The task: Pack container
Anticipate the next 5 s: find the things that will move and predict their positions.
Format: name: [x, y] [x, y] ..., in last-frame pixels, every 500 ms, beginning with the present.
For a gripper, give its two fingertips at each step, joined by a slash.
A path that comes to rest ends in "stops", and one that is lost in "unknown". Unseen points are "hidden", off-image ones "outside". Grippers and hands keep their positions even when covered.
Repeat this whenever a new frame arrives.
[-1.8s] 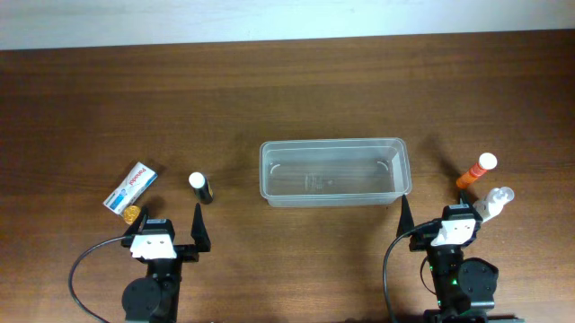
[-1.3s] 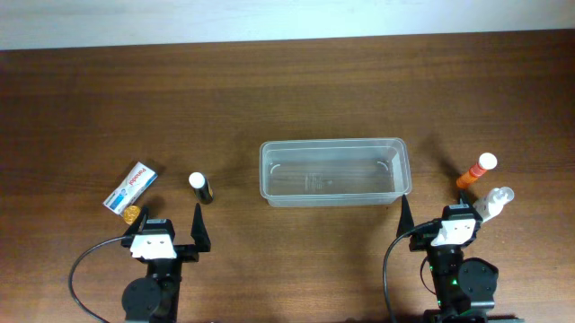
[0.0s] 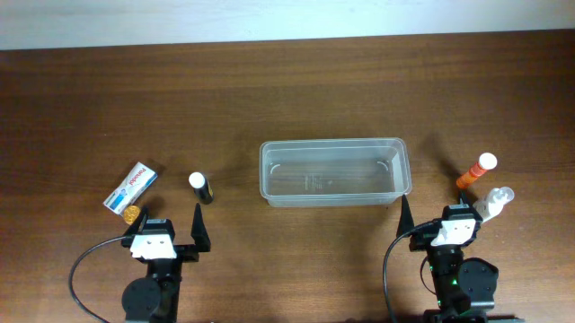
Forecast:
orange tube with white cap: [476, 170] [476, 170] [476, 170] [476, 170] [476, 170] [476, 170] [476, 170] [475, 170] [473, 170] [461, 155] [419, 157]
robot's left gripper: [148, 208]/[196, 205] [148, 208]/[196, 205] [146, 205]/[195, 203] [136, 203]/[188, 201] [141, 188]/[193, 186] [158, 182]/[206, 181] stops
robot's right gripper: [405, 197]/[453, 192] [405, 197]/[453, 192] [404, 197]/[450, 193] [423, 185]/[472, 187] [460, 145]/[511, 159] [465, 145]/[509, 163] [455, 159]/[489, 172] [465, 164]/[478, 169] [469, 166]/[476, 169] [456, 148]/[465, 149] [404, 144]/[413, 143]

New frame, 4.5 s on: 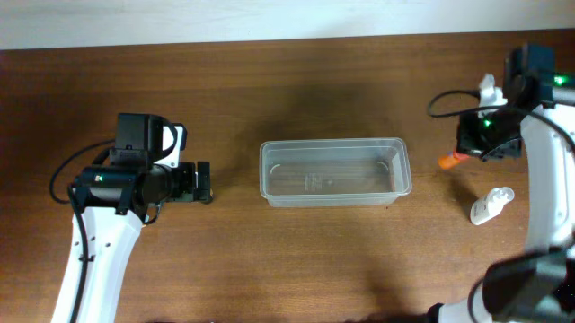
orange tube with white cap: [461, 155] [419, 157] [393, 159] [391, 159] stops
white bottle with clear cap: [491, 205] [491, 205] [491, 205] [491, 205] [491, 205] [491, 205] [491, 205] [490, 205] [489, 204] [488, 204] [448, 180]
robot's right gripper: [456, 148]/[465, 149] [404, 144]/[413, 143] [388, 158]/[396, 157] [383, 157]/[403, 154] [383, 157]/[403, 154] [384, 152]/[408, 149] [495, 142]/[538, 172] [476, 181]/[512, 209] [485, 190]/[500, 201] [490, 194]/[496, 199] [475, 169]/[481, 171]

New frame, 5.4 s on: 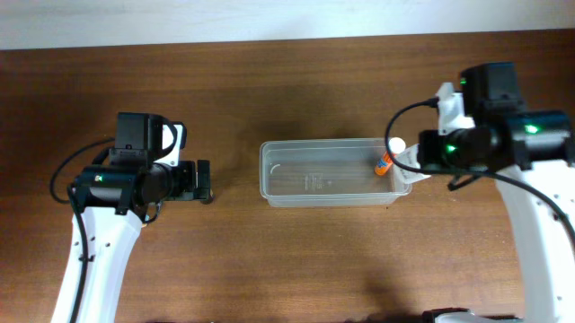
white bottle with clear cap: [417, 161] [395, 173] [393, 179] stops
dark bottle with white cap: [201, 188] [201, 188] [201, 188] [201, 188] [201, 188] [202, 188] [208, 172] [215, 156] hidden hidden [361, 172]
robot's left gripper: [159, 181]/[207, 180] [159, 181]/[207, 180] [159, 181]/[207, 180] [159, 181]/[207, 180] [169, 180]/[213, 179] [194, 187]/[208, 186] [198, 192]/[210, 190] [251, 141]/[265, 142] [351, 168]/[363, 172] [349, 168]/[372, 176] [334, 153]/[376, 166]
robot's right gripper: [421, 159]/[427, 159] [398, 166]/[404, 166] [389, 173]/[404, 173] [403, 146]/[435, 147] [454, 151]/[489, 163] [446, 157]/[478, 169] stops

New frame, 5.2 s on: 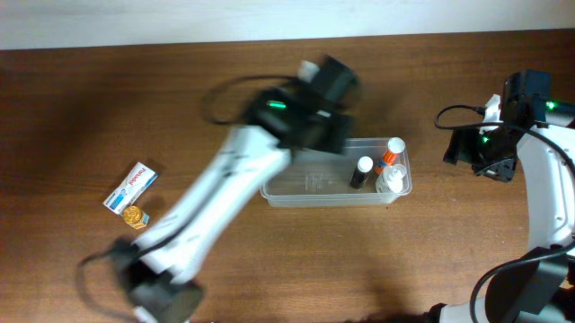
Panadol box: [130, 188] [130, 188] [130, 188] [129, 189] [128, 191] [120, 183] [148, 148] [248, 133] [312, 159] [307, 165] [305, 168]
robot's left gripper: [290, 127]/[338, 136] [111, 156]/[167, 140] [90, 193]/[137, 177] [105, 196]/[147, 187] [117, 196]/[144, 190] [123, 198]/[138, 194] [114, 146]/[132, 143] [267, 122]/[280, 134] [306, 156]/[314, 170] [275, 137]/[297, 166] [81, 144]/[143, 136]

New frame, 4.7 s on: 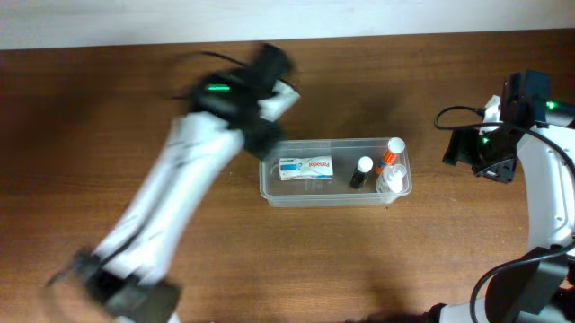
Panadol box: [305, 168] [305, 168] [305, 168] [305, 168] [305, 168] [305, 168] [305, 168] hidden [304, 182] stops
small jar with gold lid: hidden [146, 219] [146, 219] [147, 219] [148, 218] [149, 210] hidden hidden [320, 200] stops
robot's left gripper: [212, 114]/[253, 139] [64, 167]/[119, 147] [113, 217]/[155, 197] [132, 231]/[166, 214] [143, 228]/[157, 221] [146, 211]/[161, 205] [247, 141]/[263, 145] [312, 181]/[325, 189] [303, 166]/[327, 181] [188, 107]/[223, 108] [122, 123]/[158, 115]
robot's right gripper: [445, 160]/[478, 172] [445, 160]/[478, 172] [445, 160]/[478, 172] [445, 160]/[478, 172] [445, 160]/[478, 172] [445, 160]/[478, 172] [445, 160]/[478, 172] [445, 160]/[478, 172] [445, 160]/[478, 172] [425, 154]/[456, 160] [440, 159]/[441, 159]

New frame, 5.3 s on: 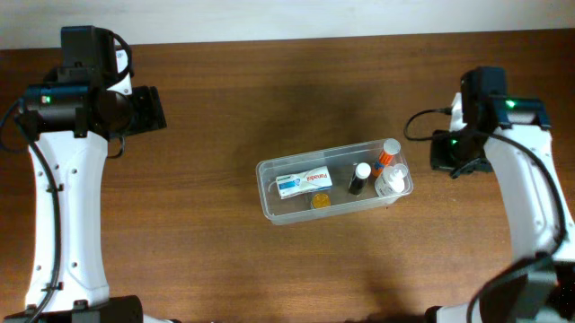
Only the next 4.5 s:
orange tube with white cap: [385, 158] [385, 158] [379, 160] [372, 161] [371, 161] [371, 161] [371, 161] [367, 162] stops
white bottle with clear cap: [391, 181] [391, 181] [384, 183] [376, 185] [374, 185] [374, 185] [374, 186] [370, 186] stops
dark bottle with white cap: [359, 179] [359, 179] [352, 180] [345, 181] [343, 182] [343, 182] [342, 182] [339, 182] stops
Panadol box: [304, 182] [304, 182] [297, 182] [291, 182] [289, 182] [289, 182] [288, 182] [285, 182] stops
small jar with gold lid: [320, 200] [320, 200] [312, 201] [304, 201] [302, 201] [302, 201] [302, 201] [299, 201] stops
clear plastic container: [334, 181] [334, 181] [327, 182] [319, 183] [317, 183] [317, 183] [316, 183] [313, 183] stops
robot's right gripper: [442, 167]/[444, 167] [416, 176]/[417, 176] [404, 184]/[406, 184] [398, 184]/[400, 184] [390, 183]/[391, 183] [403, 177]/[404, 177] [411, 175]/[413, 175] [393, 177]/[395, 177] [381, 174]/[383, 174] [386, 172]/[387, 172]

